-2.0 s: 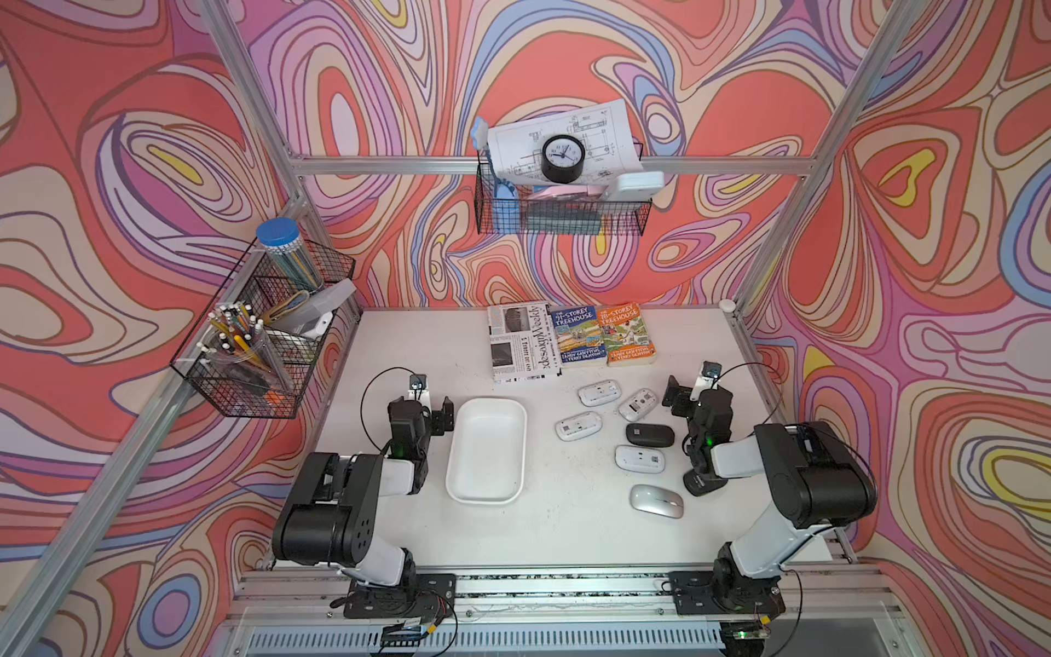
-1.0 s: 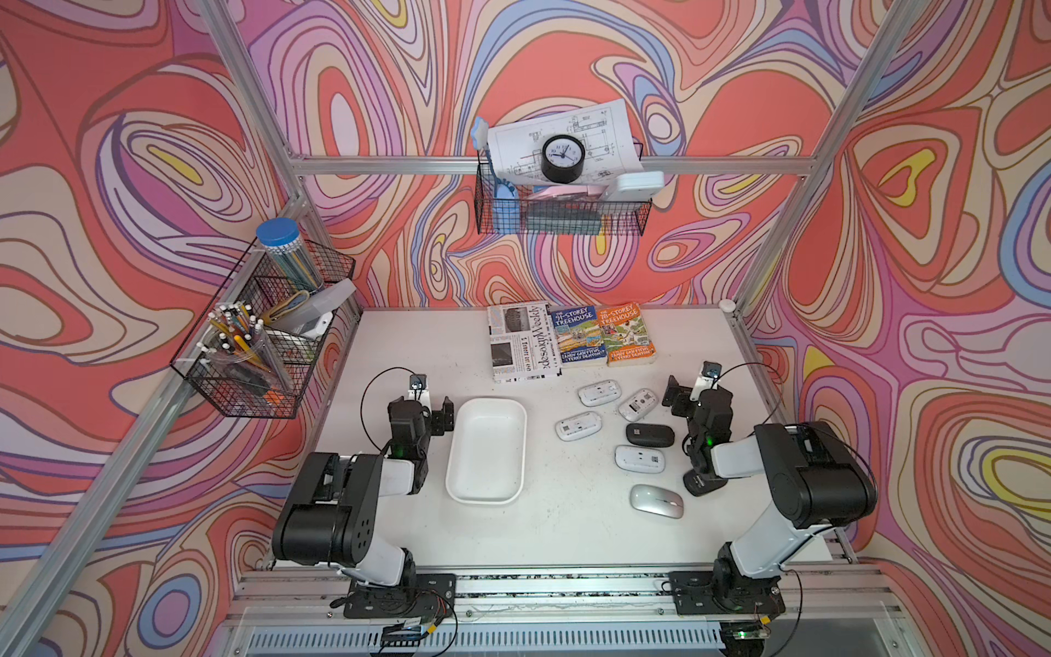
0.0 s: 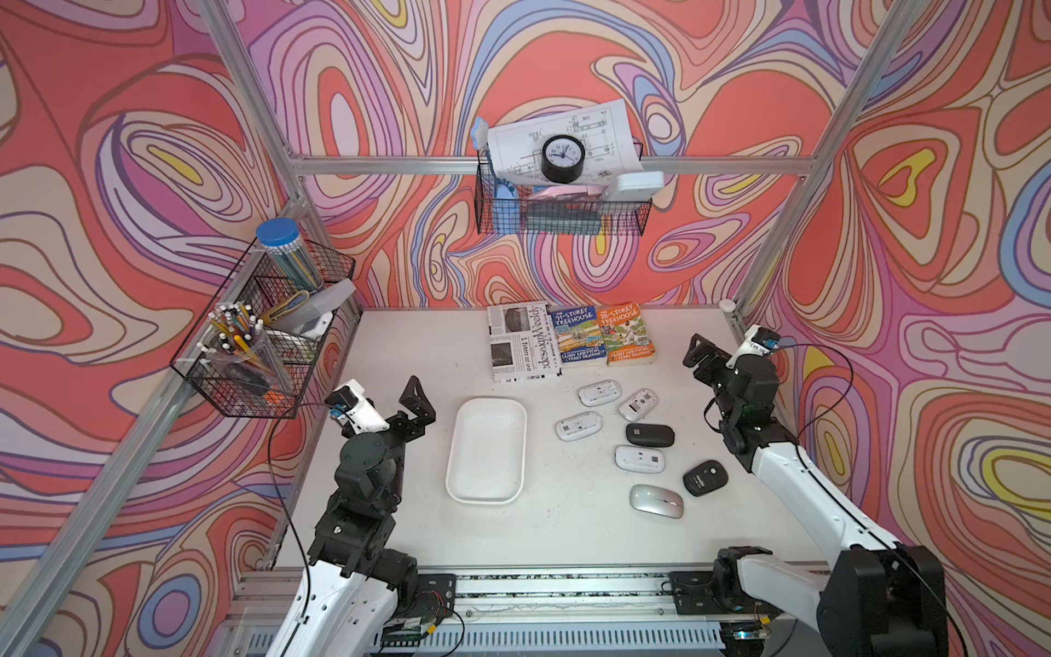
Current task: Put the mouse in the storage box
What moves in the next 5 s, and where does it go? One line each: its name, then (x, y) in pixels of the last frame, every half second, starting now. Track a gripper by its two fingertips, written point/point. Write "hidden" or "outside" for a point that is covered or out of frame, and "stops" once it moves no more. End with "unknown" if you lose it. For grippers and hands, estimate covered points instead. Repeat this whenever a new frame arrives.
flat black mouse: (650, 435) (650, 435) (650, 435) (648, 433) (647, 433) (646, 432) (642, 428) (630, 412) (594, 420) (582, 427) (578, 430)
robot's left gripper: (375, 398)/(416, 378) (376, 431)/(426, 418) (400, 439)/(447, 433) (399, 439)/(446, 433) (398, 439)/(445, 433) (399, 439)/(446, 433) (407, 441)/(453, 433) (452, 439)/(489, 435) (513, 432)/(542, 434) (549, 435)/(576, 441) (567, 427)/(590, 431)
robot's right gripper: (696, 337)/(731, 358) (660, 395)/(685, 413) (643, 424)/(672, 450) (638, 416)/(664, 442) (639, 420)/(667, 440) (633, 425)/(664, 439) (633, 423)/(655, 431) (622, 400)/(643, 406) (582, 422)/(597, 411) (571, 433)/(583, 415) (569, 438)/(579, 419)

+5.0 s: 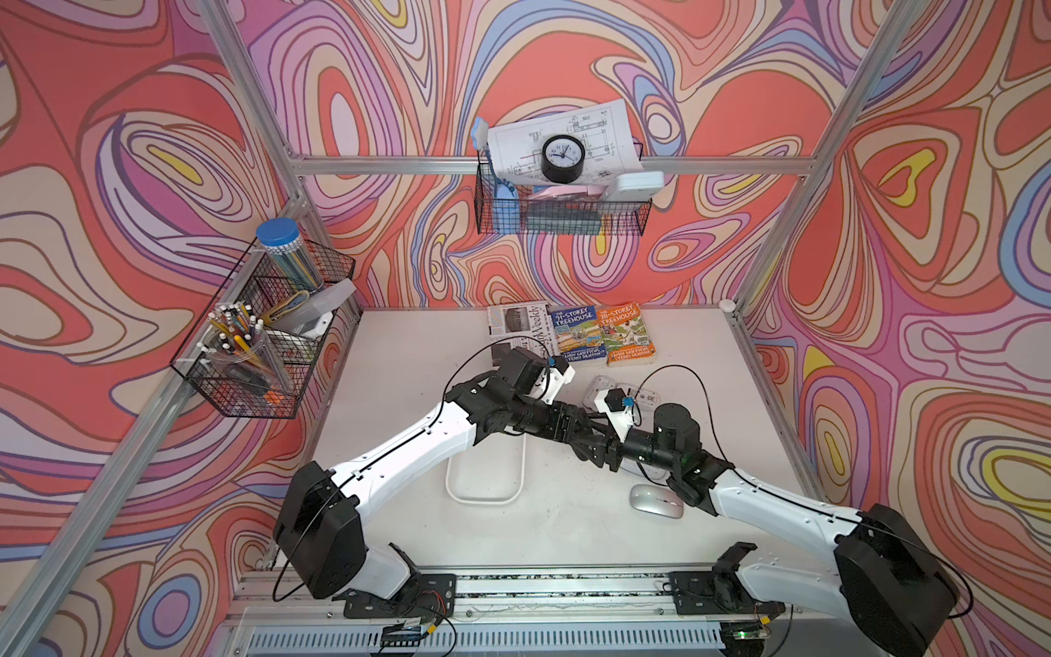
white storage tray: (488, 448) (488, 448) (488, 448) (488, 448) (484, 429) stops
flat black mouse: (578, 430) (576, 429) (550, 420) hidden hidden hidden hidden hidden hidden (491, 407) (491, 407)
robot's left gripper: (568, 427)/(590, 431) (580, 426)/(586, 427) (551, 411)/(556, 412) (488, 398)/(493, 399) (476, 383)/(480, 384) (483, 385)/(487, 387) (476, 392)/(500, 400) (482, 395)/(510, 403) (481, 398)/(512, 404) (470, 391)/(505, 395) (456, 441)/(490, 446)
robot's right gripper: (569, 438)/(579, 420) (568, 442)/(578, 423) (565, 441)/(586, 412) (569, 433)/(594, 406) (569, 435)/(594, 409) (569, 436)/(594, 411) (576, 426)/(606, 405) (580, 421)/(612, 402) (583, 412)/(617, 396) (608, 377)/(646, 380) (617, 373)/(653, 374)

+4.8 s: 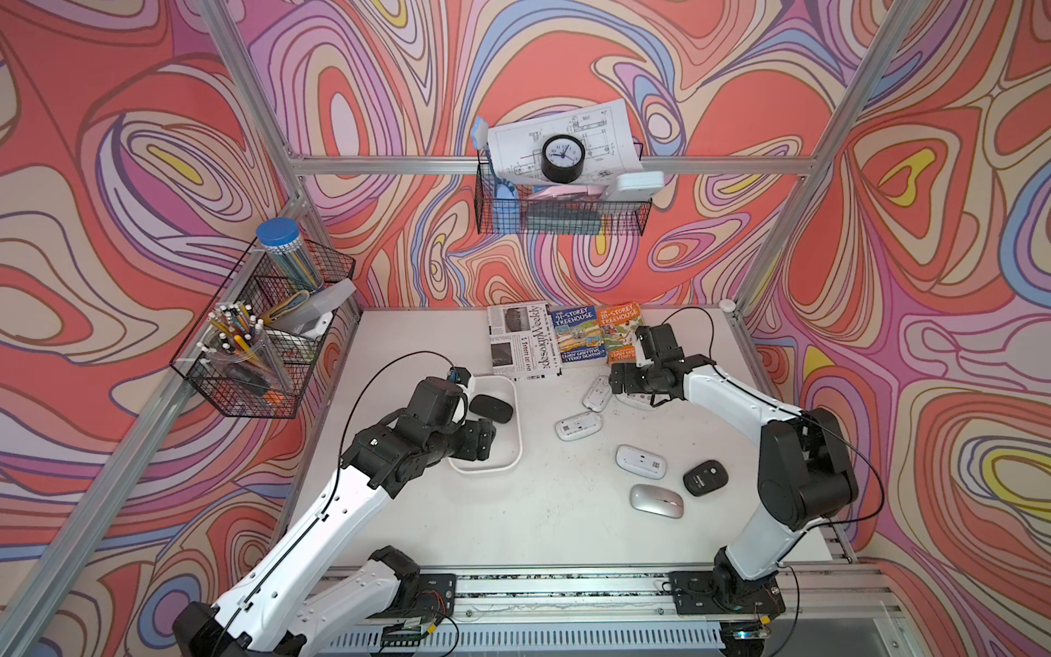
white mouse: (637, 397) (638, 398) (639, 399) (637, 402) (636, 404) (636, 404) (621, 390) (594, 396) (576, 404) (562, 408) (549, 412)
robot's left gripper: (460, 427)/(494, 432) (453, 445)/(487, 451) (450, 444)/(485, 450) (449, 444)/(485, 451) (449, 444)/(485, 451) (451, 446)/(486, 450) (487, 437)/(517, 436) (549, 418)/(571, 420) (568, 404)/(590, 407) (579, 402)/(588, 403) (549, 401)/(554, 402)
robot's right gripper: (612, 380)/(649, 381) (615, 379)/(649, 380) (609, 381)/(642, 382) (616, 399)/(649, 403) (620, 409)/(651, 411) (623, 409)/(646, 411) (616, 395)/(638, 396) (579, 418)/(592, 405) (574, 422)/(586, 408) stops

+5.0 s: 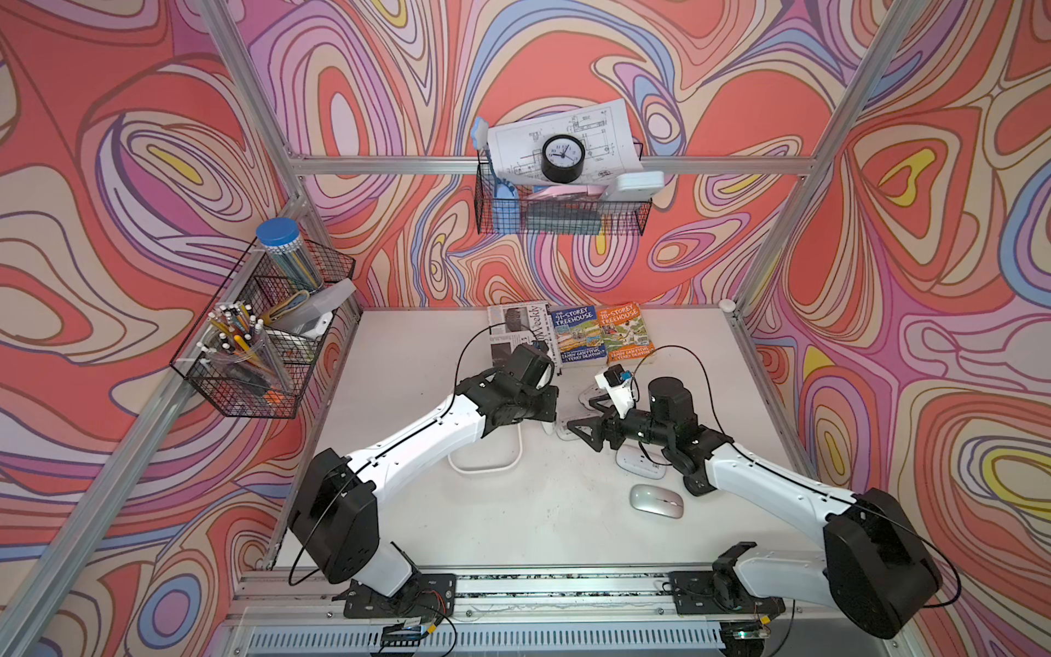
white mouse: (549, 412) hidden hidden hidden hidden hidden hidden hidden (496, 432) stops
robot's left gripper: (549, 401)/(554, 402) (497, 402)/(502, 404) (506, 410)/(511, 412) (501, 401)/(505, 404) (491, 401)/(502, 407) (487, 410)/(510, 419) (485, 413)/(516, 424) (480, 419)/(516, 428) (478, 428)/(516, 434) (482, 420)/(520, 424) (477, 411)/(517, 412)
robot's right gripper: (569, 424)/(589, 403) (569, 425)/(590, 405) (569, 425)/(590, 406) (569, 426)/(590, 407) (568, 425)/(590, 406) (569, 425)/(590, 406) (570, 421)/(593, 404) (571, 420)/(596, 404) (571, 410)/(602, 399) (575, 398)/(608, 393) (580, 389)/(615, 404)

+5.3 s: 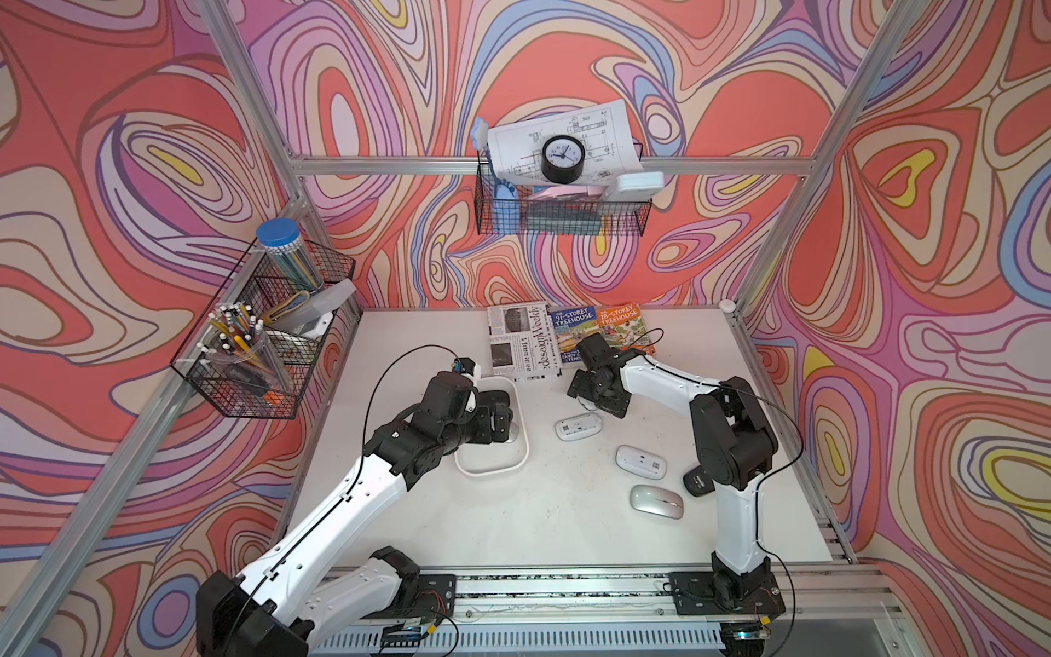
white mouse: (596, 396) (596, 396) (596, 396) (598, 370) (581, 395) (568, 403) (563, 406) hidden hidden hidden hidden
robot's left gripper: (471, 413)/(511, 414) (470, 416)/(510, 416) (471, 417)/(511, 417) (488, 424)/(524, 422) (525, 417)/(552, 415) (555, 410)/(581, 411) (565, 414)/(582, 414) (566, 413)/(572, 413) (507, 413)/(514, 414) (495, 434)/(501, 436) (492, 434)/(499, 436)
robot's right gripper: (576, 393)/(611, 408) (580, 393)/(609, 406) (587, 396)/(608, 404) (587, 384)/(609, 386) (573, 416)/(587, 403) (564, 425)/(574, 407) (560, 429)/(569, 410) (556, 435)/(570, 407) (556, 431)/(574, 402) stops

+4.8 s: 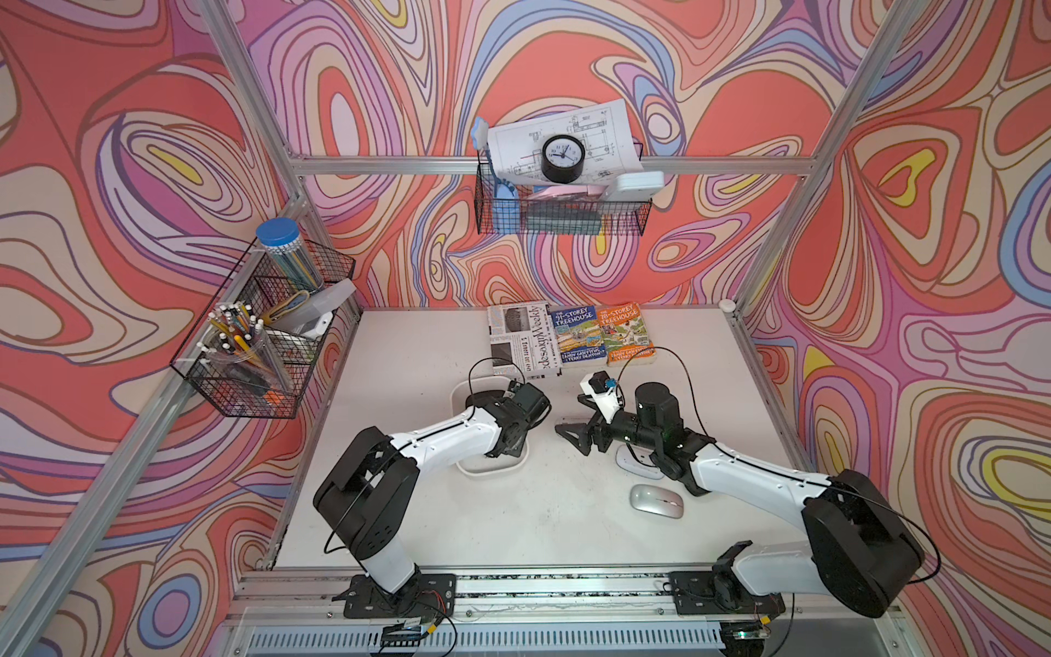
robot's left gripper: (494, 435)/(500, 437) (484, 439)/(505, 446) (485, 441)/(514, 449) (486, 436)/(517, 442) (479, 434)/(513, 440) (479, 436)/(513, 442) (479, 436)/(513, 442) (478, 436)/(513, 442) (489, 435)/(522, 437) (531, 426)/(555, 423) (552, 428)/(567, 425)
robot's right gripper: (557, 428)/(577, 400) (557, 426)/(579, 398) (557, 426)/(579, 399) (554, 424)/(577, 399) (550, 416)/(574, 400) (560, 432)/(587, 420) (565, 438)/(594, 427) (571, 442)/(592, 433) (565, 434)/(584, 423) (557, 444)/(569, 426) (556, 448)/(567, 429)

